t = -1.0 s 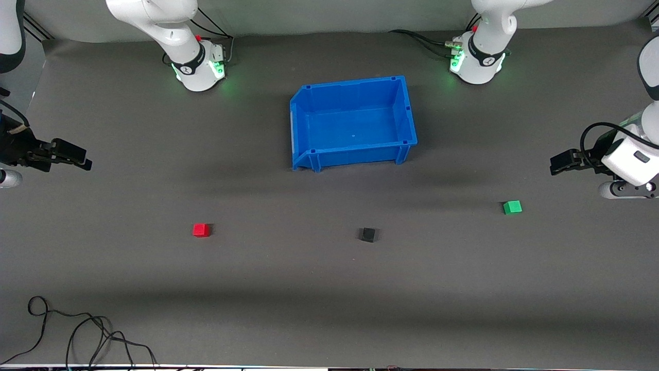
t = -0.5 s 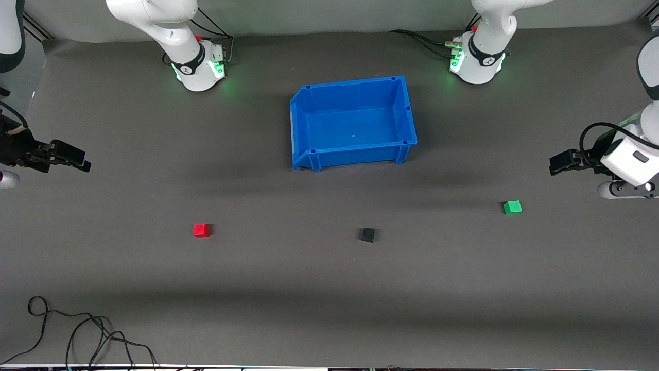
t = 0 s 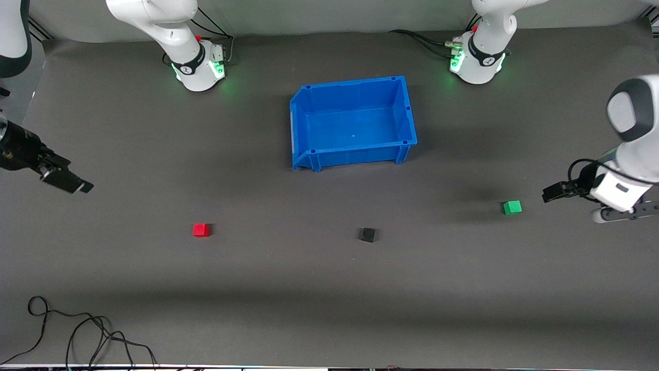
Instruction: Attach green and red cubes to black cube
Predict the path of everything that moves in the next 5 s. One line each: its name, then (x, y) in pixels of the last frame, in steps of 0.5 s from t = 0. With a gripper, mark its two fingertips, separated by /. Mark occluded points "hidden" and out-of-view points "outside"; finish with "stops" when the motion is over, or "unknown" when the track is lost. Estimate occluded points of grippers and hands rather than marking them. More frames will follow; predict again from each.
red cube: (202, 230) (202, 230) (202, 230) (202, 230) (202, 230) (202, 233) (240, 235) (279, 238) (316, 232) (338, 224) (348, 225)
green cube: (513, 207) (513, 207) (513, 207) (512, 208) (509, 212) (488, 218) (448, 224) (408, 230) (390, 234) (383, 234) (381, 234)
robot's left gripper: (545, 199)/(578, 194) (509, 208)/(536, 204) (501, 212)/(523, 208) (507, 213)/(520, 211) (511, 218)/(521, 215) (486, 226)/(494, 218) (439, 236)/(443, 225) (403, 236)/(406, 226) (390, 241)/(392, 231) (384, 242)/(385, 232) (382, 242)/(383, 231)
robot's right gripper: (69, 166)/(90, 188) (120, 179)/(122, 213) (165, 206)/(165, 237) (192, 218)/(190, 246) (198, 220)/(197, 243) (199, 228)/(199, 239) (229, 231)/(229, 244) (275, 232)/(274, 245) (317, 227)/(314, 239) (340, 219)/(337, 230) (349, 219)/(346, 231)

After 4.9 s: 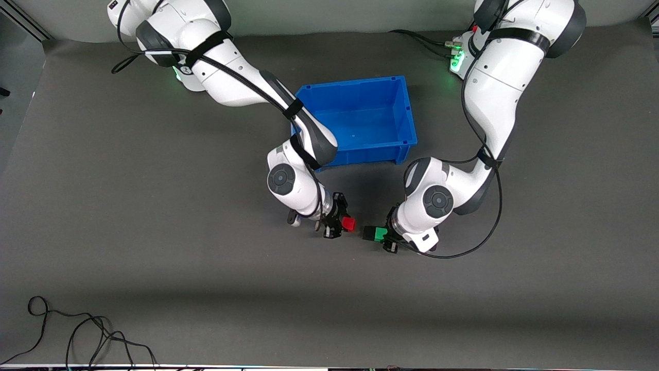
red cube: (348, 224) (349, 232) (351, 234) stops
robot's left gripper: (382, 242)/(383, 231) (381, 243)/(382, 233) (379, 245)/(380, 234) (377, 245)/(378, 233) (403, 263)/(406, 235) (454, 244)/(469, 217) (517, 205)/(548, 191) (548, 184)/(585, 180) (580, 160)/(623, 156) (586, 152)/(631, 152) (583, 153)/(628, 153)
robot's right gripper: (348, 219)/(345, 230) (348, 227)/(346, 238) (351, 229)/(349, 240) (352, 225)/(349, 245) (339, 221)/(339, 250) (273, 206)/(282, 238) (183, 184)/(204, 212) (83, 168)/(116, 184) (26, 171)/(67, 174) (28, 172)/(68, 173) (43, 169)/(80, 169)

